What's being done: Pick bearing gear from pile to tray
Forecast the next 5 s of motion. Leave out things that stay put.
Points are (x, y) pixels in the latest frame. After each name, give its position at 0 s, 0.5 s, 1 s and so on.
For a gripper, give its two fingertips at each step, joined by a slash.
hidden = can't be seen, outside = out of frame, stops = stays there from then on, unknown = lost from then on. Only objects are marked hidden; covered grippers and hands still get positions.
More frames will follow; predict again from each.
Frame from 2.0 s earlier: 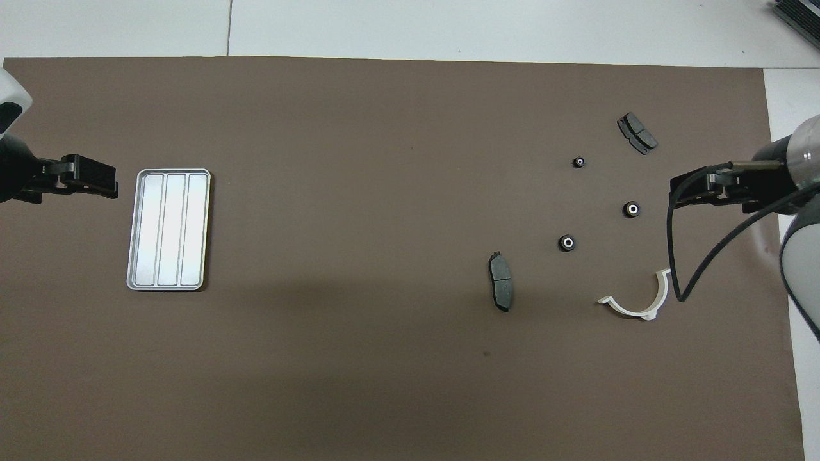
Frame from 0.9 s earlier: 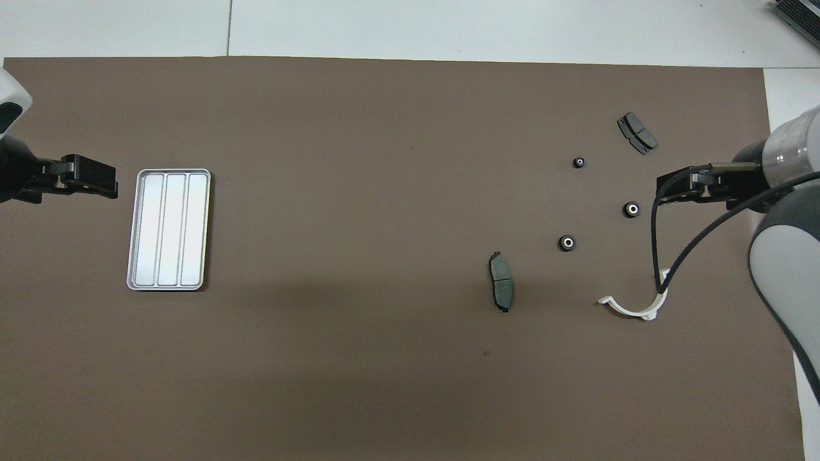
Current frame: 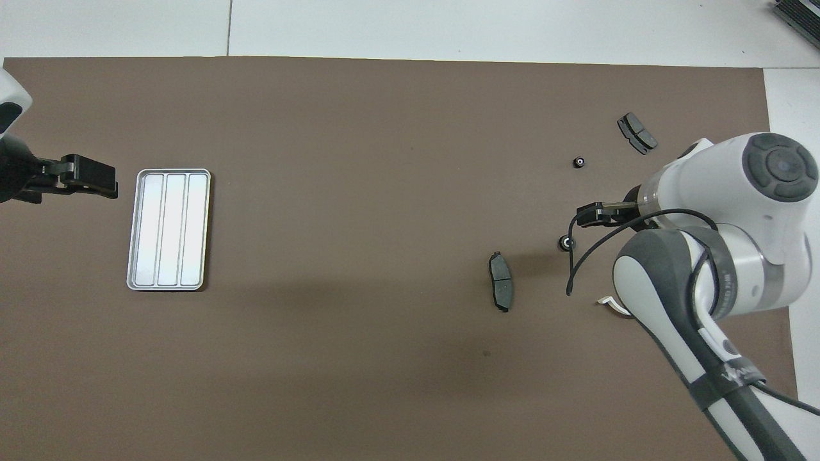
black bearing gear: (566, 243) (566, 243) (566, 243) (566, 243) (565, 241) hidden hidden hidden hidden hidden (347, 254)
robot's left gripper: (108, 189)/(35, 194) (108, 189)/(35, 194) (108, 189)/(35, 194) (108, 189)/(35, 194) (108, 189)/(35, 194) (108, 189)/(35, 194) (109, 190)/(36, 195) (113, 191)/(40, 195) (117, 194)/(45, 198) (118, 194)/(47, 199) (175, 190)/(107, 196)
robot's right gripper: (637, 221)/(586, 220) (602, 229)/(556, 230) (591, 237)/(551, 238) (584, 242)/(553, 242) (574, 236)/(558, 236) (533, 214)/(516, 212) (442, 213)/(425, 210) (375, 214)/(358, 211) (352, 236)/(335, 234) (363, 250)/(333, 247) (421, 221)/(372, 210)

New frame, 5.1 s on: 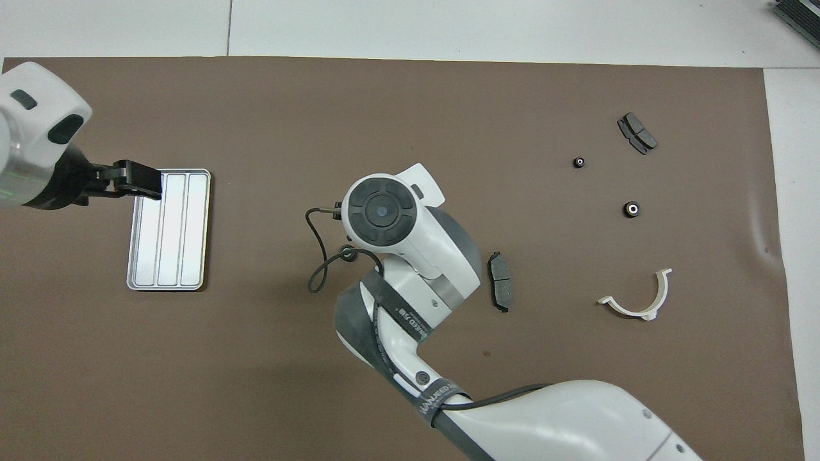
black bearing gear: (347, 254) (347, 254) (347, 254) (347, 254) hidden hidden hidden hidden (253, 209) (178, 226) (158, 248)
robot's left gripper: (197, 191)/(130, 197) (314, 209)/(257, 214) (338, 234)/(289, 239) (372, 245)/(327, 248) (366, 249)/(327, 251) (361, 252)/(332, 253) (355, 252)/(338, 253) (331, 227)/(314, 228) (243, 214)/(225, 215) (170, 235)/(153, 232) (156, 253)/(136, 248)
robot's right gripper: (437, 219)/(388, 208) (556, 209)/(505, 201) (637, 197)/(587, 196) (657, 193)/(612, 194) (651, 198)/(608, 199) (650, 206)/(608, 207) (636, 205)/(620, 206) (628, 195)/(612, 196) (543, 193)/(525, 191) (440, 207)/(423, 204) (378, 220)/(362, 217)

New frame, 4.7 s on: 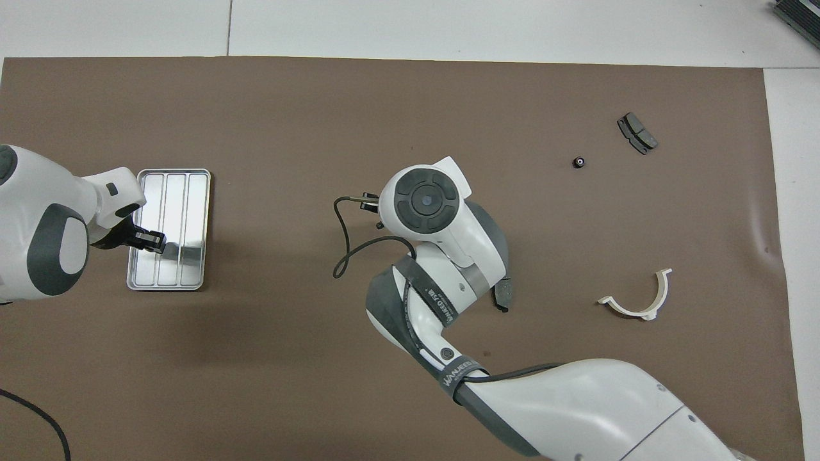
black bearing gear: hidden hidden hidden (351, 248) hidden hidden hidden hidden (275, 192) (221, 201) (188, 212)
robot's left gripper: (157, 245)/(141, 242) (164, 252)/(129, 243) (197, 228)/(157, 221) (253, 200)/(215, 201) (346, 223)/(310, 225) (365, 239)/(331, 239) (362, 244)/(338, 244) (356, 242)/(339, 242) (301, 200)/(284, 200) (201, 198)/(185, 196) (196, 213)/(165, 206)
robot's right gripper: (408, 212)/(392, 208) (371, 226)/(354, 222) (361, 246)/(345, 244) (399, 224)/(355, 215) (519, 177)/(471, 169) (598, 156)/(550, 155) (608, 152)/(564, 153) (596, 159)/(565, 159) (590, 160)/(574, 160) (587, 153)/(576, 153) (512, 162)/(500, 161)

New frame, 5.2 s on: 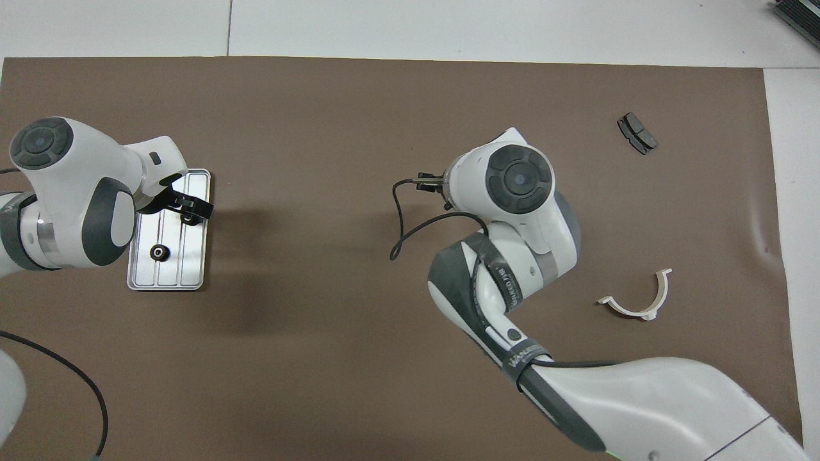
small black bearing gear: hidden hidden hidden hidden hidden hidden hidden hidden hidden (269, 188) (197, 197)
robot's left gripper: (202, 211)/(159, 200) (236, 195)/(193, 190) (287, 188)/(248, 189) (349, 205)/(314, 205) (373, 242)/(343, 240) (373, 253)/(348, 251) (368, 255)/(355, 254) (366, 254)/(355, 253) (331, 214)/(320, 215) (240, 193)/(228, 193) (159, 207)/(148, 206)
robot's right gripper: (456, 186)/(444, 184) (378, 238)/(367, 238) (374, 246)/(353, 245) (453, 217)/(405, 210) (576, 209)/(522, 201) (717, 187)/(650, 181) (754, 193)/(684, 185) (751, 198)/(681, 191) (744, 200)/(675, 194) (740, 204)/(671, 199) (738, 207)/(670, 202)

